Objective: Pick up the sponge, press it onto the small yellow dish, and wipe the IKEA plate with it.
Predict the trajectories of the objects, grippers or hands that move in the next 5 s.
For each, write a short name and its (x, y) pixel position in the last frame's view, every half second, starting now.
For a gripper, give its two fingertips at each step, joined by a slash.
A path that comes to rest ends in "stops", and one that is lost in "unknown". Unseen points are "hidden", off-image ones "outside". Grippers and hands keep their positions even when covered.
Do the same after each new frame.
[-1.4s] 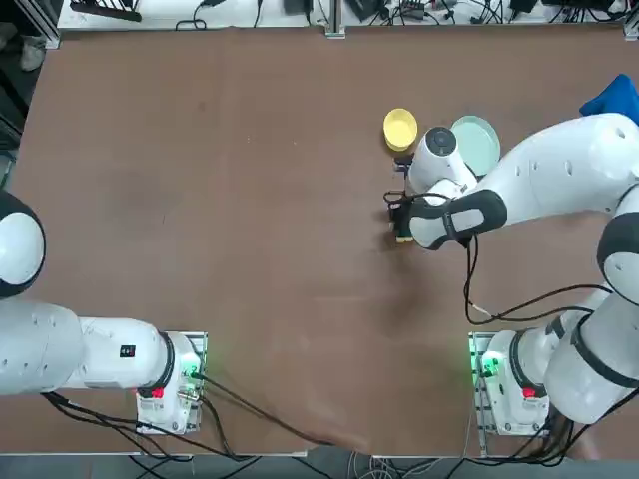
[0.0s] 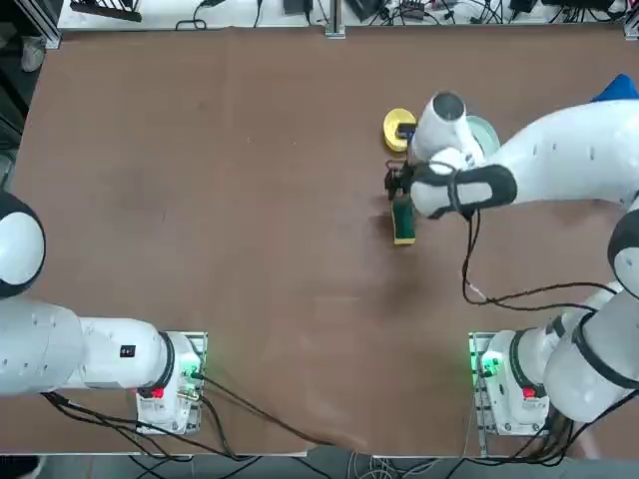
right gripper: (390, 199)/(416, 199) (412, 151)/(440, 152) (434, 103)/(463, 105) (455, 55)/(486, 59) (496, 28)/(529, 31) (531, 11)/(565, 14) (543, 9)/(577, 13) (539, 16)/(573, 20) (536, 18)/(571, 22) stops

